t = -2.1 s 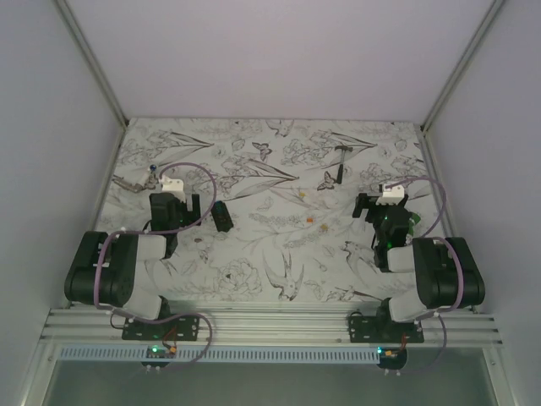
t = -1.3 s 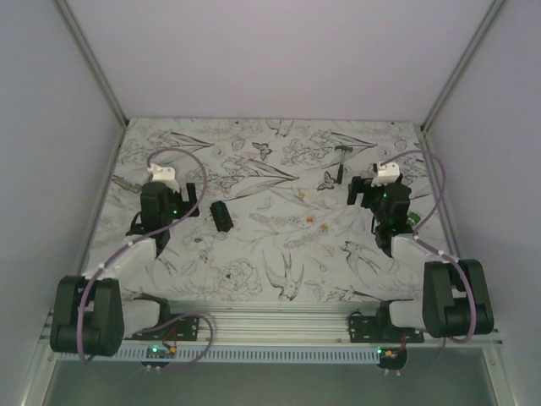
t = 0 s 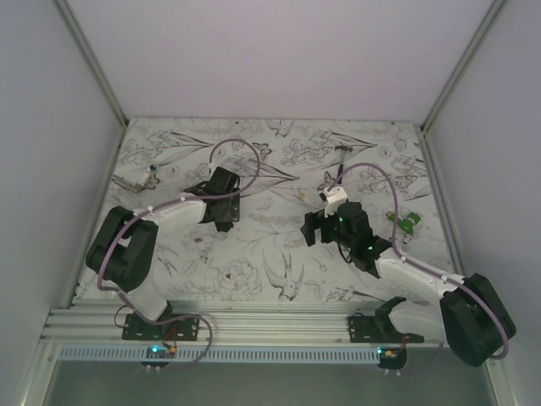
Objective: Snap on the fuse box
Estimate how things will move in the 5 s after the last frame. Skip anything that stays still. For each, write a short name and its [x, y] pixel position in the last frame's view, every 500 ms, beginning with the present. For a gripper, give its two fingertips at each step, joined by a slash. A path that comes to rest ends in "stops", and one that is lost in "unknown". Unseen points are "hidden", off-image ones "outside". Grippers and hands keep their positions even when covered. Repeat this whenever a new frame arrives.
black fuse box: [221, 217] hidden hidden [230, 218] [238, 226] [248, 233] stops
robot's left gripper: [214, 217]/[234, 218] [235, 232]/[257, 234] [223, 199]/[247, 200] [216, 204]/[236, 202] [227, 217]/[249, 215] [234, 226]/[260, 225] [218, 231]/[245, 230] [212, 236]/[239, 234] stops
robot's right gripper: [302, 228]/[325, 218] [300, 225]/[324, 216] [302, 221]/[327, 212] [308, 226]/[333, 218] [314, 230]/[340, 223] [318, 229]/[344, 224] [323, 227]/[343, 226] [317, 226]/[335, 227] [318, 223]/[334, 225] [325, 228]/[338, 230] [322, 227]/[332, 227]

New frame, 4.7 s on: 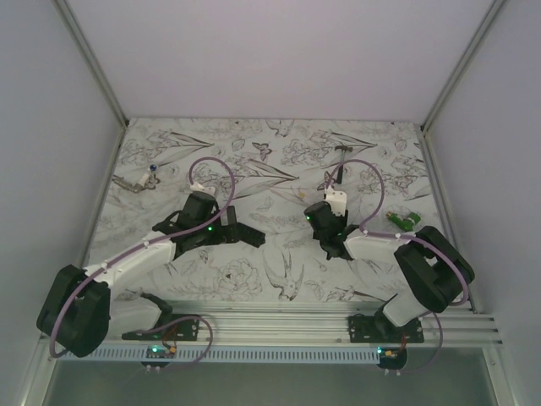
robot's left gripper: [213, 237]/[240, 235] [214, 237]/[240, 235] [214, 238]/[241, 235] [214, 238]/[241, 235] [216, 238]/[243, 236] [219, 237]/[245, 235] [231, 231]/[255, 228] [254, 226]/[270, 223] [270, 220]/[279, 219] [276, 220]/[281, 219] [281, 220]/[282, 220]
robot's right gripper: [322, 228]/[335, 229] [323, 227]/[332, 228] [324, 228]/[334, 229] [323, 228]/[331, 228] [324, 228]/[331, 228] [326, 227]/[331, 227] [315, 227]/[320, 226] [291, 224]/[294, 222] [283, 226]/[286, 224] stops

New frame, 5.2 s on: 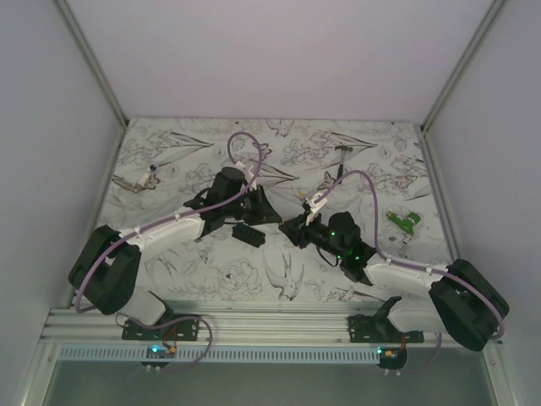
black fuse box: [249, 235] [249, 235] [249, 235] [249, 235] [249, 235] [249, 235] [250, 236] [251, 236] [256, 238] [266, 243] [267, 244]
small orange fuse: [281, 223] [276, 222] [274, 217] [272, 211] [270, 207] [267, 209] hidden hidden hidden hidden hidden
robot's left gripper: [281, 220]/[282, 220] [276, 217]/[276, 217] [264, 207]/[265, 207] [267, 203]/[267, 203] [267, 202]/[267, 202] [246, 207]/[253, 204] [215, 214]/[235, 204] [227, 222]/[247, 212] [241, 232]/[261, 224] [250, 243]/[270, 234] [243, 242]/[262, 232]
robot's right gripper: [279, 226]/[283, 223] [277, 225]/[285, 218] [275, 213]/[280, 210] [270, 209]/[271, 207] [271, 207]/[271, 207] [272, 209]/[272, 209] [279, 215]/[279, 215] [283, 224]/[283, 224] [280, 227]/[280, 227] [278, 229]/[278, 229] [274, 232]/[274, 232]

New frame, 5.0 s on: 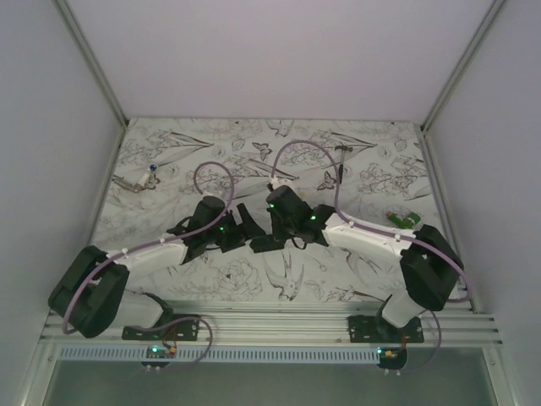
robot's left gripper: [244, 243]/[264, 232] [230, 242]/[249, 230] [222, 245]/[245, 237] [214, 242]/[240, 240] [208, 241]/[235, 238] [207, 241]/[234, 238] [207, 242]/[234, 238] [206, 242]/[233, 238] [207, 242]/[233, 238] [203, 245]/[230, 240] [198, 246]/[224, 241]

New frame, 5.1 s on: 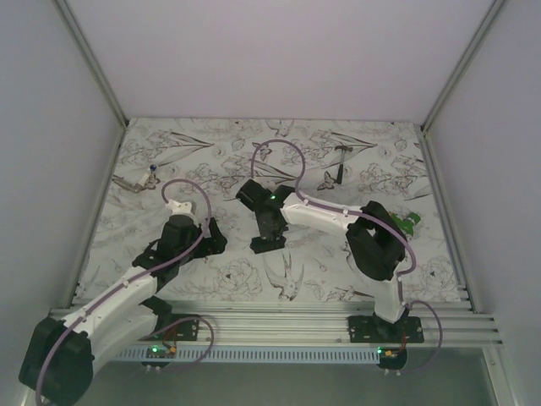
robot's right gripper: [272, 237]/[272, 237] [277, 238]/[277, 238] stops

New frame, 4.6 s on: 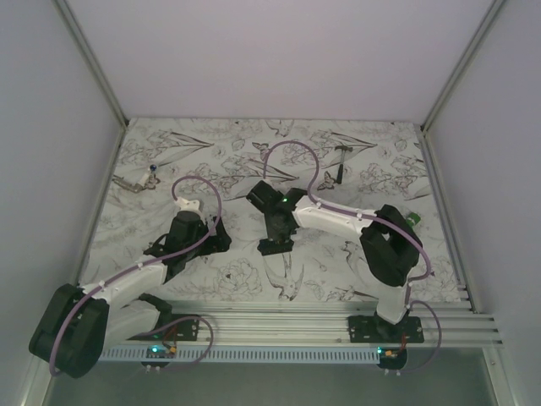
robot's left gripper: [204, 242]/[230, 239] [204, 242]/[230, 239] [204, 242]/[230, 239] [204, 242]/[230, 239] [208, 242]/[233, 239] [209, 243]/[234, 239] [210, 243]/[234, 239] [210, 243]/[234, 240] [222, 244]/[244, 240] [240, 247]/[258, 243] [252, 254]/[264, 250]

